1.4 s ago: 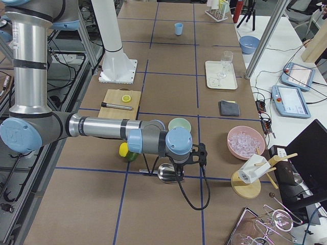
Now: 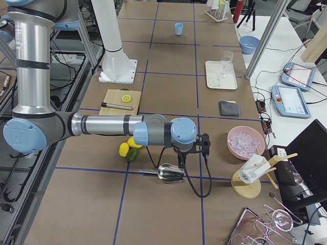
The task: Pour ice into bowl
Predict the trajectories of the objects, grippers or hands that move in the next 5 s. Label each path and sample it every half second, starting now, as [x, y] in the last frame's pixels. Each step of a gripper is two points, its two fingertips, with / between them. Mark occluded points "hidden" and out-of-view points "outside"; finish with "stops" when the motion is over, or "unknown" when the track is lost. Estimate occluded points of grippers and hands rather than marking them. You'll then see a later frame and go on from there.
light green bowl: hidden hidden hidden [179, 128] [179, 127] [180, 118] [181, 109] [181, 91] [181, 65] [179, 59] [178, 54]
robot's left gripper: outside outside outside outside/[182, 0] outside/[181, 3] outside/[180, 4] [180, 4]/[179, 9] [179, 5]/[178, 11] [175, 12]/[175, 18] [173, 19]/[173, 24] [174, 22]/[174, 27]
robot's right gripper: [182, 144]/[182, 162] [186, 130]/[185, 146] [183, 123]/[181, 137] [178, 128]/[176, 141] [177, 132]/[175, 145] [178, 133]/[178, 136] [177, 124]/[177, 125] [181, 98]/[181, 99] [177, 71]/[177, 71] [176, 60]/[176, 61] [176, 59]/[176, 60]

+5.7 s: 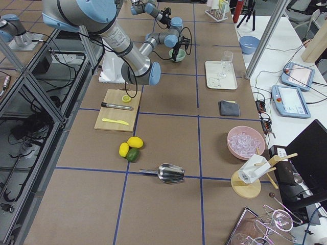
light blue cup: hidden hidden hidden hidden hidden [183, 23] [184, 24] [184, 26] [184, 29] [184, 31] [184, 33]
robot's left gripper: [176, 25]/[176, 31] [178, 27]/[178, 33] [178, 27]/[179, 33] [178, 28]/[179, 33] [181, 26]/[181, 31] [184, 23]/[184, 28] [186, 24]/[185, 30] [188, 27]/[186, 34] [189, 27]/[187, 35] [186, 29]/[184, 37] [187, 28]/[185, 36]
robot's right gripper: [177, 55]/[175, 60] [180, 52]/[177, 60] [180, 53]/[177, 61] [178, 59]/[176, 67] [177, 66]/[175, 74] [175, 69]/[173, 78] stops

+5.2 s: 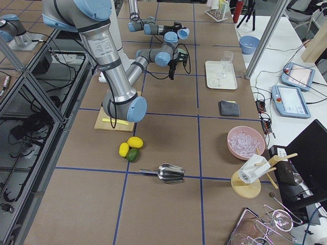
light blue cup: [183, 33] [184, 32] [184, 31] [184, 31] [184, 31] [183, 30] [183, 30] [181, 34] [181, 27] [181, 20] [182, 20]
robot's left gripper: [187, 28]/[185, 35] [187, 28]/[185, 34] [187, 27]/[185, 32] [187, 26]/[186, 31] [186, 26]/[185, 31] [186, 24]/[185, 30] [186, 25]/[185, 32] [186, 30]/[182, 37] [185, 27]/[181, 34] [185, 19]/[182, 25] [184, 18]/[183, 23]
robot's right gripper: [174, 70]/[172, 79] [174, 68]/[172, 78] [174, 68]/[172, 78] [174, 68]/[172, 77] [174, 68]/[172, 77] [174, 67]/[172, 77] [174, 67]/[172, 77] [174, 66]/[172, 75] [173, 64]/[171, 73] [171, 60]/[169, 69] [175, 54]/[172, 63]

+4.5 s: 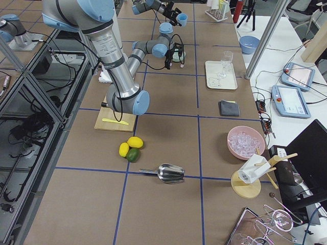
light green bowl: [177, 55] [177, 55] [177, 55] [178, 53] [179, 50] [181, 48] [183, 48] [184, 50] [184, 54] [184, 59] [182, 66]
robot's left gripper: [185, 19]/[182, 25] [184, 18]/[183, 23] [184, 20]/[183, 24] [183, 21]/[181, 26] [182, 22]/[181, 27] [182, 25]/[181, 29] [183, 25]/[183, 29] [183, 26]/[183, 30] [182, 27]/[181, 31] [180, 27]/[179, 32] [176, 24]/[175, 29]
robot's right gripper: [171, 60]/[169, 69] [175, 54]/[172, 63] [177, 52]/[174, 61] [177, 56]/[175, 62] [176, 58]/[176, 59] [179, 52]/[179, 52] [181, 52]/[181, 52] [182, 59]/[182, 60] [181, 66]/[181, 67] [182, 68]/[182, 68] [183, 69]/[183, 70]

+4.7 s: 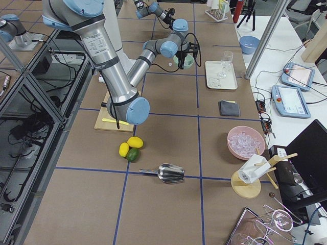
light green bowl: [183, 60] [181, 68] [178, 76] [175, 90] [173, 114] [172, 124] [171, 134] [171, 135] hidden hidden hidden
robot's left gripper: [179, 26]/[178, 32] [175, 25]/[172, 29] [172, 23]/[169, 28] [182, 14]/[179, 20] [191, 9]/[187, 15] [194, 2]/[190, 8] outside/[193, 3] outside/[194, 0] outside outside outside
robot's right gripper: [182, 68]/[182, 69] [183, 70]/[183, 70] [182, 77]/[182, 77] [174, 97]/[174, 97] [173, 125]/[173, 125] [172, 138]/[172, 138] [173, 138]/[173, 143] [177, 139]/[179, 152] [181, 152]/[184, 169] [182, 155]/[184, 174] [182, 153]/[184, 172]

